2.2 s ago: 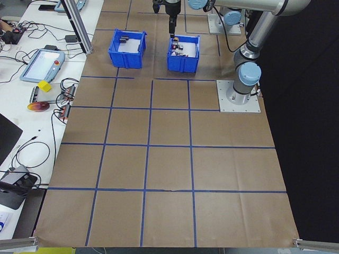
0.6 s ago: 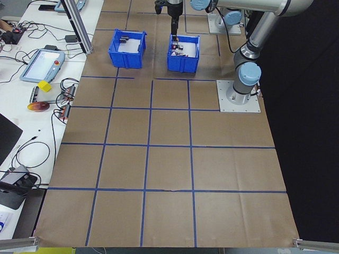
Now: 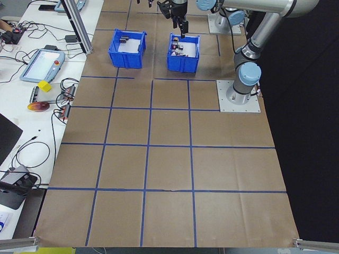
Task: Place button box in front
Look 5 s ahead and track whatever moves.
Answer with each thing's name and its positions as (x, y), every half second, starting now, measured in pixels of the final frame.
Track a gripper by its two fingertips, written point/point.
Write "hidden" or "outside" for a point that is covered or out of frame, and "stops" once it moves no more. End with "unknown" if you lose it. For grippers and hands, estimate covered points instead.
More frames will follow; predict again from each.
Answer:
blue bin with many buttons: (183, 53) (183, 53) (183, 53) (183, 53) (183, 53) (183, 53) (182, 52) (182, 52) (172, 48) (150, 42) (132, 42)
blue bin with few parts: (128, 49) (128, 49) (128, 49) (127, 49) (126, 48) (126, 48) (128, 33) (130, 18) (135, 8) (142, 5) (153, 2)
left gripper: (138, 3)/(150, 7) (133, 18)/(147, 20) (135, 33)/(149, 34) (137, 41)/(149, 42) (137, 41)/(146, 42) (137, 41)/(142, 42) outside outside outside outside outside
right gripper: (175, 28)/(183, 38) (186, 38)/(200, 44) (191, 42)/(205, 45) (192, 44)/(206, 47) (190, 47)/(204, 50) (189, 50)/(201, 53) (191, 48)/(200, 50) (193, 46)/(198, 48) (185, 42)/(188, 43) (164, 35)/(168, 36) (146, 34)/(150, 35)

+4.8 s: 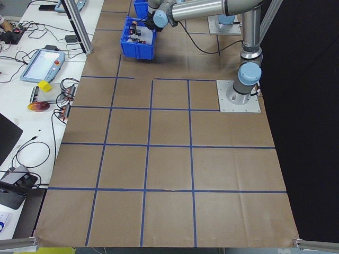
blue bin with many buttons: (138, 39) (125, 46) (122, 49) (125, 49) stops
blue bin with few parts: (146, 3) (160, 2) (167, 4) (169, 8) (171, 13) (173, 18) (175, 23) (174, 32) (173, 38) (174, 41) (174, 42)
left gripper: outside outside outside outside outside outside (186, 17)/(190, 18) (186, 25)/(190, 26) (185, 32)/(190, 32) (185, 35)/(190, 35) (183, 31)/(190, 32)
right gripper: (153, 32)/(157, 33) (138, 36)/(142, 37) (134, 37)/(139, 38) (136, 34)/(142, 36) (142, 31)/(148, 34) (152, 25)/(157, 30) (163, 20)/(167, 27) (172, 29)/(174, 36) (178, 37)/(178, 44) (181, 41)/(181, 48) (181, 41)/(181, 49)

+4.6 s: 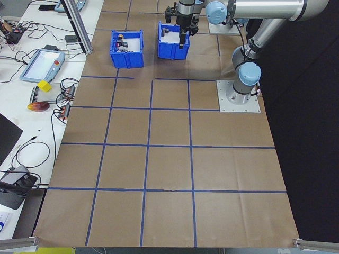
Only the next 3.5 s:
left gripper: (185, 35)/(190, 36) (182, 30)/(190, 30) (179, 24)/(191, 25) outside outside outside outside outside

